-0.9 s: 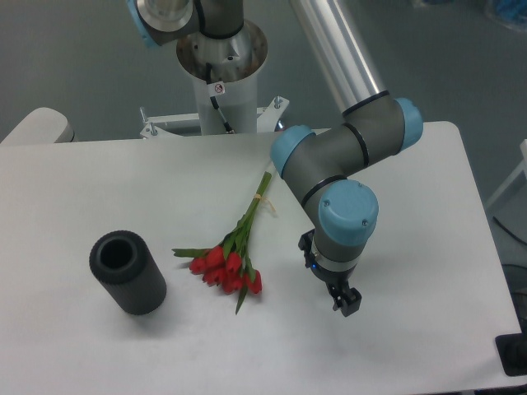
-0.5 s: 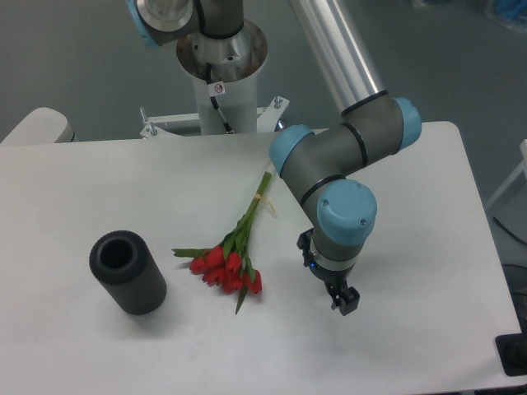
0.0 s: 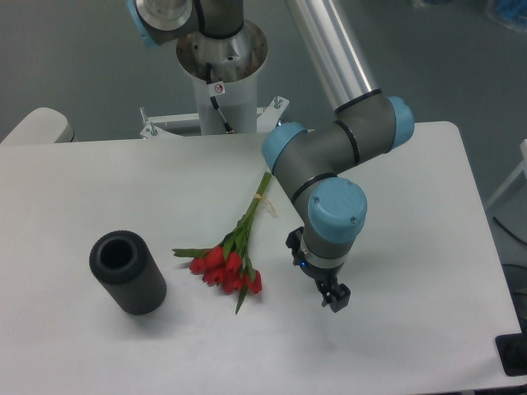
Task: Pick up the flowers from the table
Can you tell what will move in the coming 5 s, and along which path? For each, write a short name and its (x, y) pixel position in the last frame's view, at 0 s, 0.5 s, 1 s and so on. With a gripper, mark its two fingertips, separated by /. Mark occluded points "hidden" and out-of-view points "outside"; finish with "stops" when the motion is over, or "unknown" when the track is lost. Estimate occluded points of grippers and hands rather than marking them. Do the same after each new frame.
bunch of red tulips: (236, 247) (236, 247) (236, 247) (236, 247) (236, 247) (236, 248) (234, 250) (248, 270) (267, 297) (284, 307) (294, 305)
gripper: (327, 301)/(300, 264) (299, 269)/(272, 235) (272, 227)/(244, 196) (262, 230)/(230, 205) (261, 231)/(229, 208) (247, 228)/(236, 220) (250, 230)/(247, 228) (266, 248)/(265, 247) (284, 281)/(283, 280) (304, 289)/(304, 288) (318, 288)/(317, 287)

